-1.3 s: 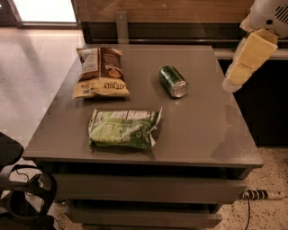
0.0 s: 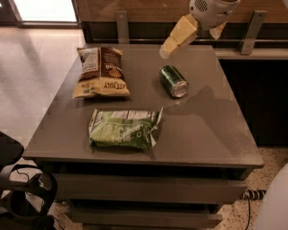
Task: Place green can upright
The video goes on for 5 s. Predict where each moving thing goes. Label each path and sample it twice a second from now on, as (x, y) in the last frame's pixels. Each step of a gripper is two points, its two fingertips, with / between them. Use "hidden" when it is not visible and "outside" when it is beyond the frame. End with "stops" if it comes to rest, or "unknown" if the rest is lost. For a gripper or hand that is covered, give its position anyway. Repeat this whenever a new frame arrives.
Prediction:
robot gripper: (163, 56)/(216, 38) (160, 57)/(213, 43) (155, 59)/(207, 48) (151, 64)/(203, 54) (149, 71)/(200, 60) (147, 76)/(197, 63) (147, 82)/(196, 65) (148, 87)/(195, 69) (148, 88)/(194, 72) (156, 88)/(187, 75) (160, 88)/(184, 76)

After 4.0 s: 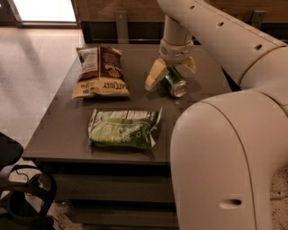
green can: (173, 81) (173, 81) (173, 81) (173, 81) (176, 78) (183, 70) (198, 54) (197, 44) (194, 43) (189, 44) (182, 47)
robot gripper: (148, 88)/(194, 72) (156, 88)/(187, 75) (160, 88)/(184, 76) (161, 88)/(183, 76) (164, 85)/(185, 73) (170, 77)/(191, 65) (184, 61)/(199, 50) (182, 50)/(194, 39) (180, 49)/(189, 36) (176, 50)/(184, 36) (170, 52)/(177, 37)

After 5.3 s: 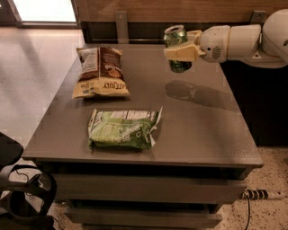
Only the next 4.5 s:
green can: (178, 49) (174, 54) (170, 61) (172, 67) (178, 71) (181, 73) (184, 74) stops
robot gripper: (166, 53)/(172, 39) (162, 59)/(169, 45) (159, 66)/(166, 52) (162, 71)/(169, 57) (168, 74)/(175, 60) (171, 75)/(178, 62) (173, 77)/(182, 64) (173, 83)/(183, 61) (172, 89)/(185, 58) (171, 93)/(186, 56)

